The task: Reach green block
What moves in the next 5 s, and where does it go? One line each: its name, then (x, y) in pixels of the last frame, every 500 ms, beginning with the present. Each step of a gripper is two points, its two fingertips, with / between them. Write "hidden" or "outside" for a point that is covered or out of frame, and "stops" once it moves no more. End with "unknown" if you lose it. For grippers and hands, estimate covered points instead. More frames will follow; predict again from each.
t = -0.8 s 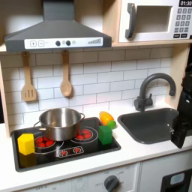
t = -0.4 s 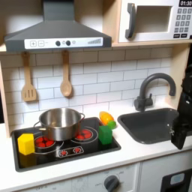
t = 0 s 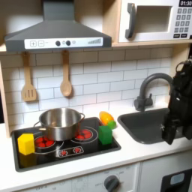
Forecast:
gripper: (168, 141)/(184, 136) (154, 136)/(169, 131) (138, 130)/(153, 127) (124, 124)/(139, 121) (114, 121)/(129, 118) (107, 119)/(121, 117) (103, 121)/(117, 119) (99, 124)/(113, 122) (98, 127)/(112, 124) (98, 134)/(112, 131) (96, 140)/(110, 137)

